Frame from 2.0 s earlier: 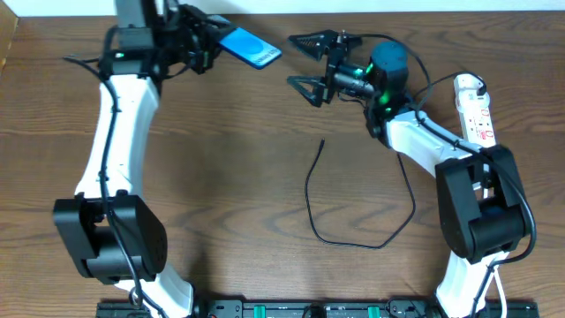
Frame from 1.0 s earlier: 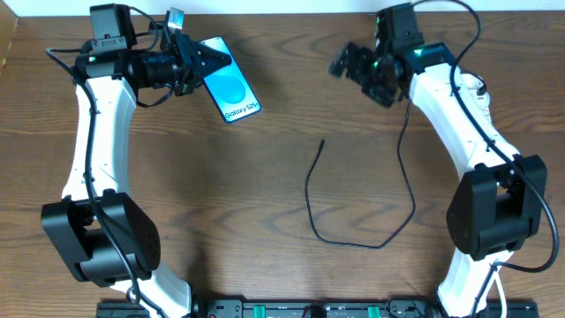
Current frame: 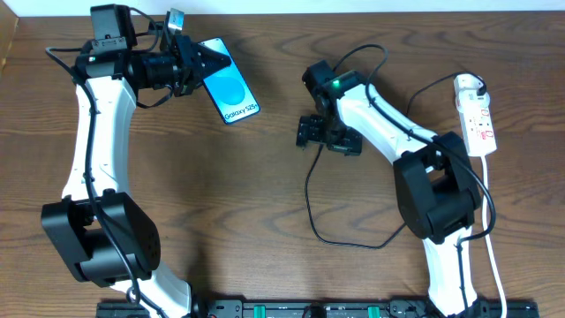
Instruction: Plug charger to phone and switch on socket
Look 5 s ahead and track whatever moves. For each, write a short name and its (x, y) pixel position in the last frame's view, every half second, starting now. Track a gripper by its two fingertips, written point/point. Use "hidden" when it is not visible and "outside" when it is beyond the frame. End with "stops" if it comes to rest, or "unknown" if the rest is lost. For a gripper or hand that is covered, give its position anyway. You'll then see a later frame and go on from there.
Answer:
blue-screen smartphone: (227, 80) (227, 83) (227, 83) (227, 84) (226, 78) (222, 51) (217, 38) (217, 34) stops
black charging cable: (385, 171) (385, 171) (385, 171) (383, 170) (377, 163) (366, 153) (361, 149) (354, 143) (350, 140) stops
robot's left gripper: (228, 62)/(229, 61) (229, 64)/(229, 63) (229, 64)/(229, 63) (229, 65)/(229, 64) (229, 64)/(229, 63) (227, 28)/(227, 28) (217, 10)/(218, 10) (216, 2)/(216, 2) stops
robot's right gripper: (302, 146)/(340, 153) (299, 145)/(337, 152) (306, 149)/(332, 154) (316, 152)/(316, 152) (293, 131)/(293, 131) (276, 109)/(276, 109) (274, 98)/(274, 98) (252, 92)/(252, 92) (248, 95)/(248, 95) stops

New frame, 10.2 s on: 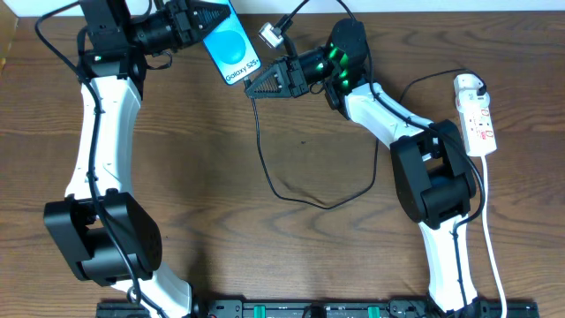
blue-screen smartphone: (225, 38) (226, 40) (226, 40) (226, 41) (225, 42) (223, 45) (222, 46) (222, 47) (231, 58) (272, 101) (310, 140)
black charging cable: (348, 140) (349, 140) (350, 140) (350, 140) (349, 141) (349, 142) (349, 142) (349, 143) (351, 148) (363, 166) (383, 180)
robot's left gripper: (231, 11)/(231, 11) (232, 13)/(233, 13) (233, 14)/(234, 14) (233, 15)/(234, 15) (236, 18)/(236, 18) (229, 20)/(229, 20) (228, 20)/(228, 19) (228, 20)/(228, 19) (230, 31)/(230, 30) (286, 86)/(287, 86) (324, 133)/(325, 132)
robot's right gripper: (248, 92)/(248, 92) (249, 90)/(249, 90) (249, 90)/(249, 90) (249, 90)/(249, 90) (253, 90)/(249, 87) (263, 86)/(254, 79) (289, 55)/(286, 65) (286, 67)/(296, 85) (320, 89)/(346, 105) (346, 55)/(381, 64) (354, 50)/(393, 57)

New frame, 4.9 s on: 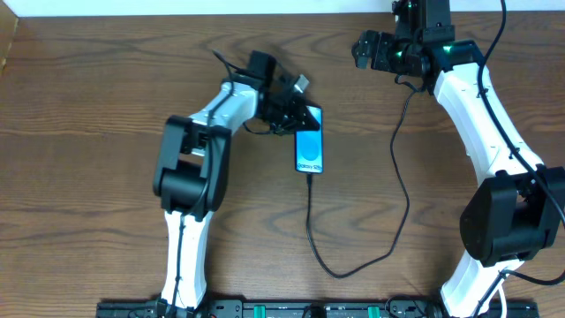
blue-screen smartphone: (308, 139) (317, 145) (327, 151) stops
black charging cable: (381, 179) (388, 181) (394, 183) stops
robot's left gripper: (318, 129)/(319, 128) (339, 143)/(340, 143) (336, 142)/(343, 139) (328, 142)/(343, 136) (318, 138)/(334, 134) (307, 136)/(328, 131) (237, 142)/(266, 136) (197, 124)/(237, 116) (180, 136)/(233, 126) stops
robot's right gripper: (354, 50)/(392, 57) (354, 51)/(393, 58) (354, 52)/(393, 59) (355, 53)/(393, 60) (355, 53)/(393, 60) (355, 54)/(393, 61) (359, 56)/(398, 63) (359, 56)/(399, 63) (359, 60)/(399, 64) (436, 39)/(481, 39) (504, 65)/(549, 63)

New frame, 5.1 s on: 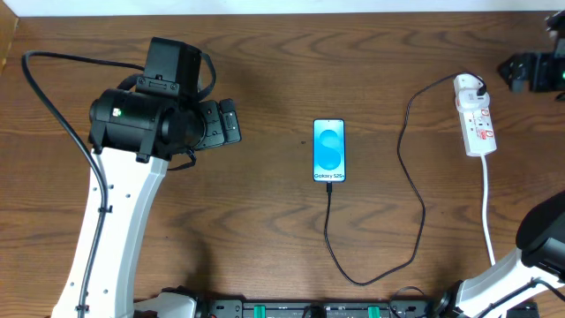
robot's right gripper: (497, 70)/(540, 67) (469, 96)/(505, 94) (465, 101)/(499, 104) (456, 107)/(489, 110) (454, 103)/(486, 108) (450, 103)/(482, 107) (449, 102)/(480, 107) (452, 106)/(484, 112) (451, 105)/(483, 110) stops

